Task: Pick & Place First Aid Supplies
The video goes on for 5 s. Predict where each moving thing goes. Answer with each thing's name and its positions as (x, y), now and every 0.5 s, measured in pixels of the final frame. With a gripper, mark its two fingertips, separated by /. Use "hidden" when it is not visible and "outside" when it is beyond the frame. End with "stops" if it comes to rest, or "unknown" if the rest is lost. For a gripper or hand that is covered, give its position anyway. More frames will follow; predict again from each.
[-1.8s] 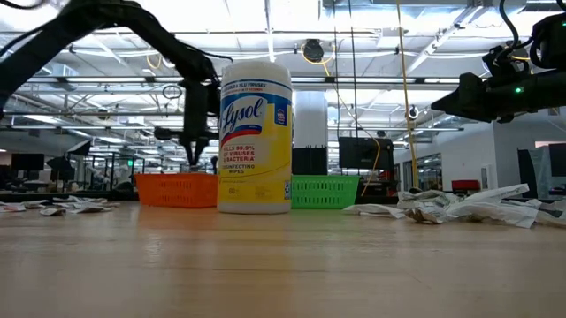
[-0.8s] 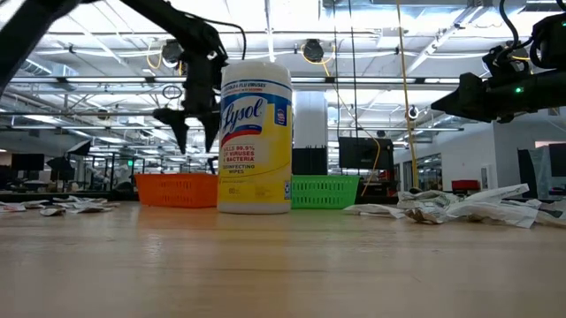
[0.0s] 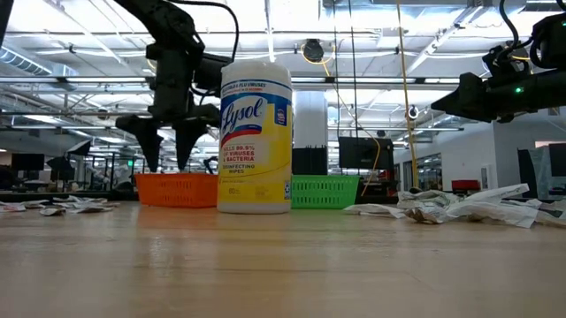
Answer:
robot's left gripper: (153, 173)/(179, 171) (164, 183)/(191, 182) (175, 183)/(203, 181) (148, 164)/(177, 163) (105, 162)/(136, 167) (60, 181)/(94, 189) (63, 186)/(95, 191) (62, 195)/(94, 198) (68, 202)/(100, 204) (73, 202)/(96, 204) (90, 200)/(94, 200)

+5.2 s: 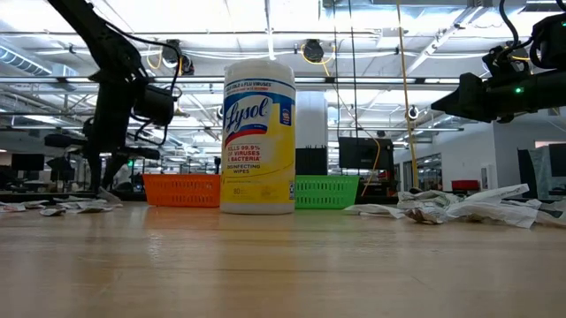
white bandage packet: (106, 195) (124, 163) (174, 154) (189, 164) (202, 172) hidden hidden hidden hidden hidden hidden
robot's left gripper: (96, 194)/(100, 194) (120, 164)/(123, 164) (171, 152)/(174, 152) (201, 160)/(204, 160) (194, 163)/(206, 164) (166, 153)/(190, 158) (128, 155)/(151, 158) (82, 170)/(103, 173) (59, 186)/(81, 189) (53, 199)/(72, 200) (65, 201)/(67, 201)

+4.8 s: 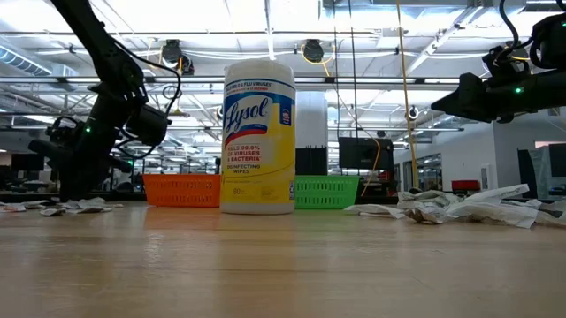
white bandage packet: (78, 202) (84, 195) (100, 174) (140, 162) (193, 163) (210, 169) hidden hidden hidden hidden hidden
robot's left gripper: (59, 201)/(70, 202) (73, 195)/(75, 195) (83, 176)/(84, 176) (138, 160)/(138, 160) (195, 162)/(195, 162) (211, 169)/(213, 169) (198, 168)/(218, 169) (184, 150)/(208, 149) (129, 159)/(164, 156) (70, 185)/(110, 187) (61, 209)/(99, 214)

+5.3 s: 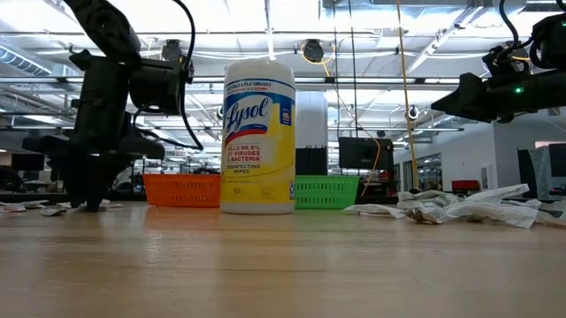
white bandage packet: (91, 207) (89, 185) (142, 159) (196, 165) hidden hidden hidden hidden hidden hidden hidden
white bandage packet: (53, 212) (51, 211) (51, 211) (51, 211) (51, 211) (51, 211) (51, 211) (51, 211) (52, 211) (59, 205) (93, 179)
robot's left gripper: (73, 211)/(86, 212) (82, 188)/(83, 188) (136, 160)/(137, 160) (191, 165)/(192, 165) (192, 167)/(204, 168) (177, 153)/(204, 154) (116, 158)/(150, 160) (40, 177)/(87, 184) (24, 215)/(75, 218) (51, 216)/(55, 216) (91, 175)/(93, 175)

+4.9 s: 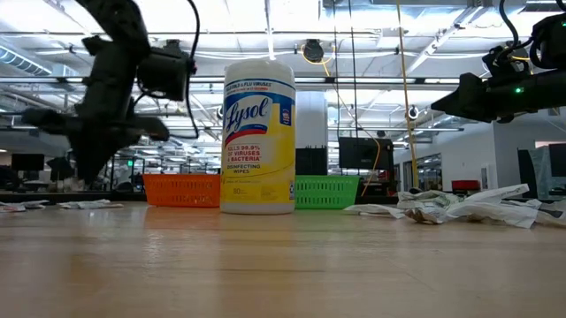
white bandage packet: (82, 183) (135, 165) (186, 161) hidden hidden hidden hidden hidden hidden hidden hidden
white bandage packet: (11, 208) (11, 208) (11, 208) (11, 208) (11, 208) (11, 208) (11, 208) (17, 208) (39, 208) (63, 200) (105, 178)
robot's left gripper: (81, 186)/(82, 186) (127, 157)/(128, 157) (187, 161)/(188, 161) (202, 170)/(209, 170) (181, 158)/(203, 158) (103, 163)/(130, 165) (13, 186)/(43, 192) (5, 212)/(44, 216) (59, 215)/(70, 214) (71, 213)/(71, 213) (111, 173)/(111, 173)

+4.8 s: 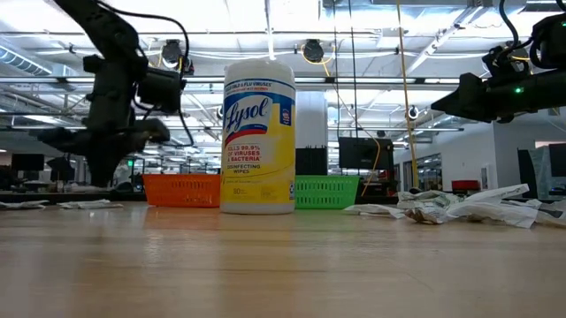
white bandage packet: (90, 188) (127, 162) (178, 160) (197, 166) hidden hidden hidden hidden hidden hidden hidden
small bandage packet: (110, 206) (110, 206) (110, 206) (110, 206) (110, 206) (110, 206) (108, 206) (106, 206) (116, 194) (130, 157) (184, 155)
robot's left gripper: (100, 190)/(100, 190) (127, 157)/(127, 157) (183, 161)/(183, 161) (192, 166)/(202, 166) (165, 162)/(190, 162) (109, 170)/(133, 172) (93, 200)/(118, 203) (100, 212)/(111, 212) (102, 200)/(102, 200) (120, 161)/(120, 161) (181, 152)/(181, 152)

